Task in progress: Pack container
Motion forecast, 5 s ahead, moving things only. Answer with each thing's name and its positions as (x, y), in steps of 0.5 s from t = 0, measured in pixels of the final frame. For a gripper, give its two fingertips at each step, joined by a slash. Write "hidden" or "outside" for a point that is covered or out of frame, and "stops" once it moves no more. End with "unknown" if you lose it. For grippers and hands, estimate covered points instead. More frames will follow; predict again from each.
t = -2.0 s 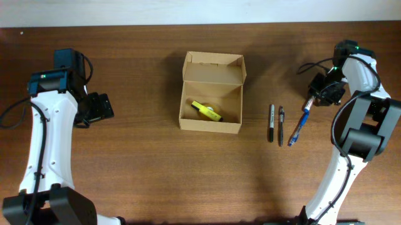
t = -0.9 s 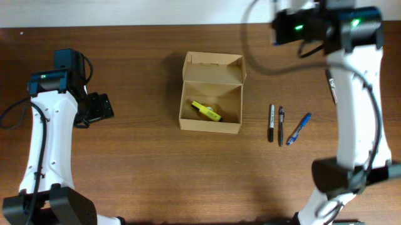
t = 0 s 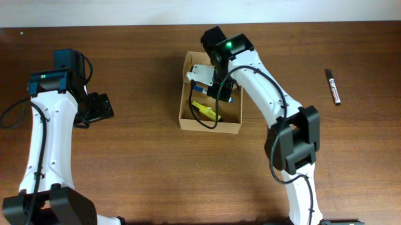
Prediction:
white marker with blue cap: (213, 94) (213, 99) (212, 103) stops
white marker with black cap: (333, 87) (333, 87) (333, 87) (333, 87) (333, 87) (333, 87) (334, 87) (335, 87) (329, 80) (306, 46) (234, 50)
robot's right gripper: (216, 96)/(216, 96) (214, 105)/(217, 99) (217, 83)/(224, 72) (320, 45)/(338, 41) (336, 79)/(349, 80) (336, 91)/(347, 92) (331, 94)/(341, 95) (335, 92)/(339, 92) (330, 92)/(330, 92) (304, 47)/(304, 47) (231, 57)/(231, 57)

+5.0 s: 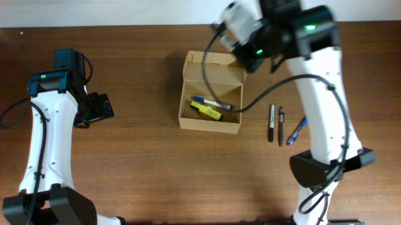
white marker with black cap: (234, 50) hidden (217, 103) stops
slim grey and black marker: (271, 123) (271, 123) (271, 123) (271, 123) (271, 123) (271, 123) (271, 123) (271, 123) (273, 117) (275, 109) hidden
robot's right gripper: (234, 54)/(234, 54) (218, 77)/(218, 77) (221, 102)/(221, 102) (217, 104)/(221, 96) (220, 58)/(230, 47) (298, 54)/(316, 49) (276, 110)/(290, 110) (267, 117)/(277, 118) (272, 118)/(273, 118) (274, 105)/(274, 105) (249, 58)/(250, 58)

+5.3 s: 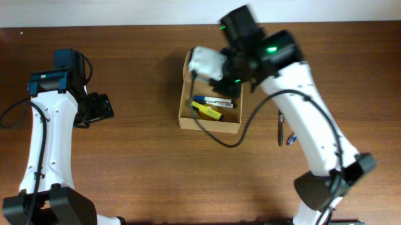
black pen: (281, 126) hidden hidden (281, 126) (281, 126) (281, 126) (281, 126) (279, 109) (274, 71) hidden (217, 93)
robot's right gripper: (209, 82)/(210, 82) (200, 99)/(200, 99) (200, 112)/(200, 105) (207, 87)/(212, 79) (318, 41)/(341, 36) (284, 102)/(299, 102) (272, 118)/(285, 119) (283, 122)/(284, 122) (280, 106)/(280, 106) (237, 50)/(237, 50) (209, 95)/(209, 95)

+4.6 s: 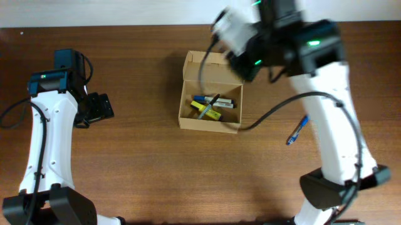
slim grey and black marker: (209, 106) (209, 106) (210, 107) (214, 106) (218, 105) stops
blue pen: (299, 129) hidden (299, 129) (299, 129) (299, 129) (299, 129) (299, 129) (298, 127) (293, 112) (266, 71) (214, 84)
robot's right gripper: (226, 59)/(226, 59) (208, 97)/(208, 97) (204, 107)/(205, 101) (206, 85)/(211, 74) (320, 56)/(339, 55) (299, 118)/(312, 125) (296, 123)/(304, 130) (303, 131)/(305, 133) (291, 104)/(292, 104) (257, 70)/(257, 69) (215, 85)/(215, 85)

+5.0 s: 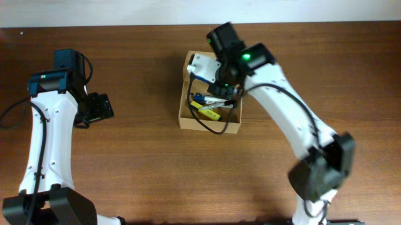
blue pen: (214, 84) (214, 106) (213, 110) stops
yellow highlighter: (206, 111) (206, 112) (201, 116) stops
cardboard box with hinged lid: (212, 92) (212, 92) (212, 92) (212, 92) (212, 92) (212, 92) (212, 92) (212, 92) (212, 92) (212, 89) (211, 84)
robot's left gripper: (71, 128)/(105, 116) (71, 128)/(105, 116) (71, 128)/(105, 116) (71, 127)/(105, 116) (109, 86)/(109, 86) (148, 70)/(148, 70) (178, 59)/(178, 59) (176, 68)/(176, 68) (184, 73)/(184, 73) (186, 70)/(186, 70) (191, 58)/(191, 58)
robot's right gripper: (215, 85)/(215, 85) (211, 106)/(211, 105) (205, 99)/(209, 88) (242, 34)/(254, 28) (294, 39)/(294, 39) (262, 62)/(262, 62) (255, 76)/(255, 76) (254, 77)/(254, 77) (250, 77)/(250, 77) (236, 71)/(236, 71) (233, 66)/(233, 66)

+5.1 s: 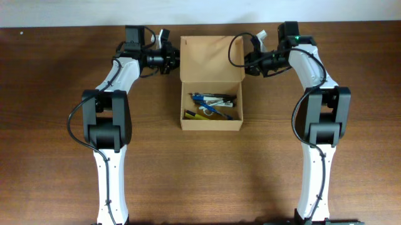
cardboard box with hinged lid: (212, 83) (212, 88) (211, 97) (211, 106) stops
robot's left gripper: (191, 56)/(191, 56) (195, 59)/(195, 59) (192, 67)/(192, 67) (182, 88)/(182, 88) (180, 101)/(180, 101) (181, 111)/(181, 111) (147, 63)/(147, 63) (73, 44)/(99, 39) (50, 67)/(101, 58) (51, 72)/(102, 64) (51, 72)/(102, 64)
robot's right gripper: (234, 68)/(234, 68) (246, 60)/(246, 60) (243, 71)/(243, 71) (259, 73)/(259, 73) (246, 106)/(246, 106) (243, 117)/(243, 117) (267, 41)/(268, 40) (311, 6)/(323, 3) (305, 19)/(365, 2) (302, 27)/(361, 10) (303, 27)/(362, 10)

